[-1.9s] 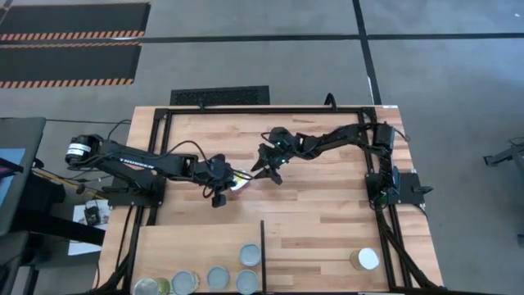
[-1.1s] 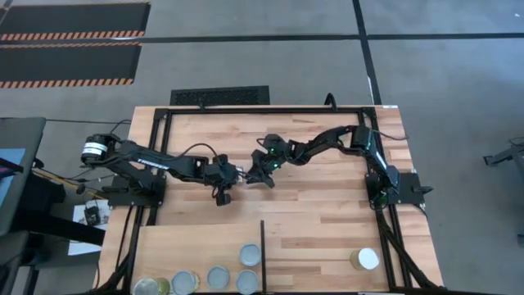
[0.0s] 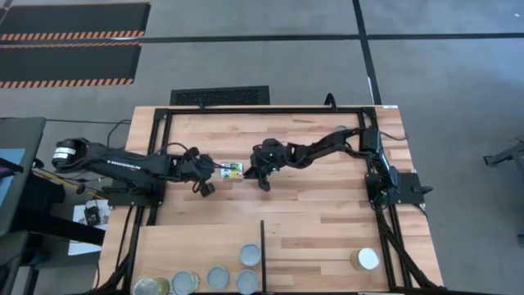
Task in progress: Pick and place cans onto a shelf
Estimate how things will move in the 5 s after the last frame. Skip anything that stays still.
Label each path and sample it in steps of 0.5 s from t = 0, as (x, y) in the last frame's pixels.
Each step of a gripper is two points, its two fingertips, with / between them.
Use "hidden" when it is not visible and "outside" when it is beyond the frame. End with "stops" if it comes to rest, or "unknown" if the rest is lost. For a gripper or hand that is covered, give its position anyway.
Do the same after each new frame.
robot's left gripper: (214, 172)/(214, 172) (220, 172)/(220, 172) (221, 170)/(221, 170) (228, 168)/(228, 168) (230, 165)/(230, 165) (231, 157)/(231, 157) (221, 169)/(221, 169) (210, 174)/(215, 178) (218, 173)/(223, 177) (225, 172)/(225, 172) (217, 162)/(217, 162)
robot's right gripper: (245, 179)/(244, 175) (240, 176)/(240, 173) (242, 177)/(242, 174) (244, 177)/(244, 174) (250, 181)/(251, 177) (248, 181)/(249, 175) (251, 182)/(251, 176) (250, 183)/(250, 177) (249, 184)/(249, 177) (249, 184)/(249, 177) (258, 182)/(257, 177)

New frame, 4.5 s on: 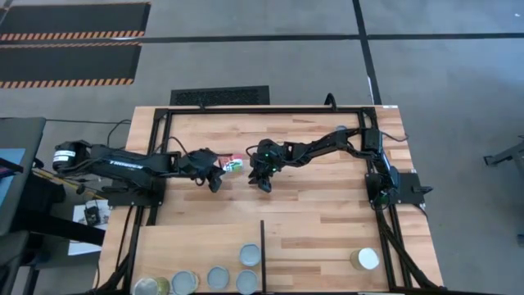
can with red and green label: (231, 163) (229, 179) (227, 196) (220, 215) (196, 243) hidden hidden (201, 252) hidden hidden hidden
robot's left gripper: (225, 172)/(225, 172) (217, 162)/(217, 162) (205, 170)/(205, 170) (205, 218)/(205, 218) (181, 248)/(181, 248) (184, 256)/(184, 256) (191, 249)/(192, 251) (193, 247)/(194, 250) (197, 250)/(198, 254) (200, 247)/(200, 247) (190, 250)/(190, 250)
robot's right gripper: (249, 184)/(249, 177) (258, 182)/(257, 177) (268, 171)/(268, 169) (268, 177)/(268, 175) stops

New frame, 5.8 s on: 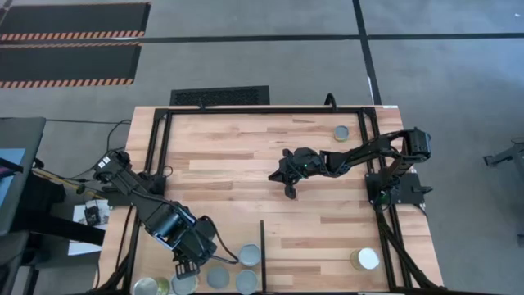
short can with grey lid: (341, 133) (341, 133) (341, 133) (341, 133) (341, 133) (341, 133) hidden hidden hidden (259, 197) (244, 213)
robot's left gripper: (187, 251)/(187, 251) (192, 248)/(192, 248) (223, 235)/(223, 235) (249, 225)/(249, 225) (246, 194)/(246, 194) (238, 182)/(238, 182) (238, 183)/(238, 183) (238, 180)/(238, 180) (238, 179)/(238, 179) (234, 174)/(234, 174) (228, 168)/(228, 168)
robot's right gripper: (269, 180)/(269, 177) (269, 180)/(269, 177) (268, 182)/(268, 180) (280, 170)/(280, 170) (297, 153)/(298, 152) (327, 147)/(330, 144) (332, 136)/(341, 133) (333, 134)/(338, 132) (309, 152)/(310, 152) (274, 190)/(274, 188) (236, 234)/(236, 233)

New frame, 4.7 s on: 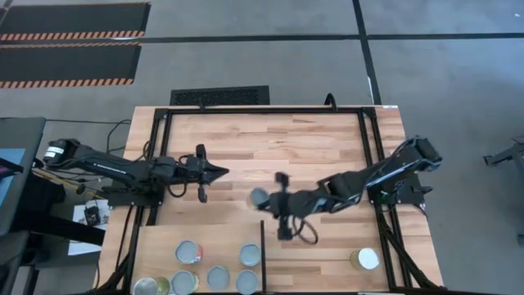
short can with grey lid: (259, 197) (234, 223) (224, 235) stops
robot's right gripper: (259, 208)/(259, 207) (230, 243)/(229, 242) (228, 247)/(227, 245) (226, 251)/(222, 243) (256, 241)/(256, 241) (306, 252)/(306, 252) (359, 263)/(359, 262) (374, 258)/(374, 258) (373, 256)/(374, 255) (345, 269)/(345, 267) (356, 277)/(359, 270)

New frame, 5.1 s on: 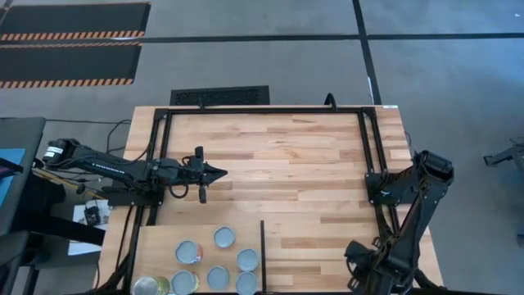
yellow-green can with shiny lid: hidden hidden hidden hidden hidden hidden (265, 187) (254, 189) (240, 191) (226, 193) (226, 193)
robot's left gripper: (227, 173)/(227, 173) (227, 173)/(227, 173) (227, 173)/(227, 173) (227, 173)/(227, 173) (227, 173)/(227, 173) (227, 173)/(227, 173) (227, 173)/(227, 173) (225, 170)/(225, 170) (216, 165)/(216, 165) stops
robot's right gripper: (359, 273)/(363, 266) (375, 273)/(383, 264) (378, 281)/(387, 273) (376, 282)/(382, 276) (378, 278)/(378, 278) (354, 244)/(354, 243) (289, 199)/(289, 199) (260, 193)/(260, 193) (244, 195)/(244, 195) (239, 194)/(239, 194) (239, 194)/(238, 194)

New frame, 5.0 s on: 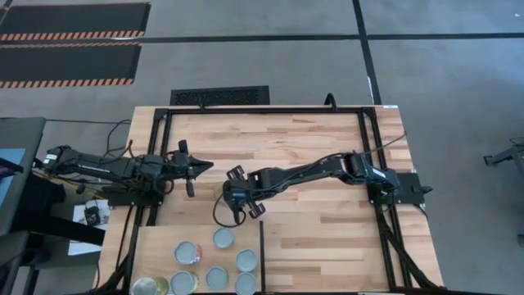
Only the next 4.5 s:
yellow-green can with shiny lid: (226, 193) (226, 194) (226, 195) (227, 195) (227, 195) (227, 195) (228, 193) (226, 190) (208, 187) (185, 202)
robot's left gripper: (213, 164)/(213, 164) (214, 165)/(214, 165) (214, 170)/(214, 170) (216, 175)/(216, 175) (220, 179)/(220, 181) (225, 189)/(224, 195) (226, 194)/(224, 202) (226, 193)/(226, 194) (214, 189)/(214, 189) (182, 202)/(182, 202)
robot's right gripper: (239, 194)/(238, 194) (235, 196)/(233, 192) (235, 189)/(234, 187) (254, 183)/(254, 182) (277, 173)/(277, 173) (281, 171)/(281, 171) (281, 170)/(281, 169) (281, 170)/(281, 169) (282, 172)/(282, 172) (282, 176)/(282, 176)

